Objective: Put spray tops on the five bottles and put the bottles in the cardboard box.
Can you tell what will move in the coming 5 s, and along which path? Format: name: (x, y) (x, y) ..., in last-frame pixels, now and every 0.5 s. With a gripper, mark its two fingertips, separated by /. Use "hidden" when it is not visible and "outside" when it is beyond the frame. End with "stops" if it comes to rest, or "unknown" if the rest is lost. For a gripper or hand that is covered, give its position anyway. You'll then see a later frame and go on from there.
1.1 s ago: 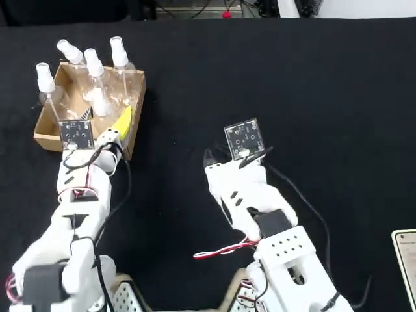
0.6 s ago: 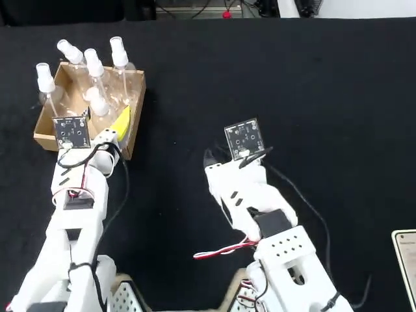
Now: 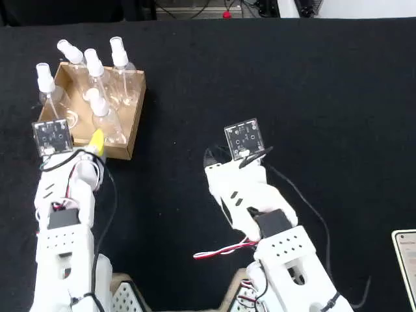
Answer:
left gripper: (68, 135)/(99, 129) (75, 165)/(97, 161) (81, 188)/(94, 186) (83, 194)/(90, 194) stops
right gripper: (207, 150)/(216, 146) (222, 164)/(230, 160) (244, 177)/(252, 174) (265, 183)/(274, 181) (267, 184)/(275, 183) (270, 190)/(278, 188) (264, 197)/(272, 195) (251, 203)/(259, 200) stops

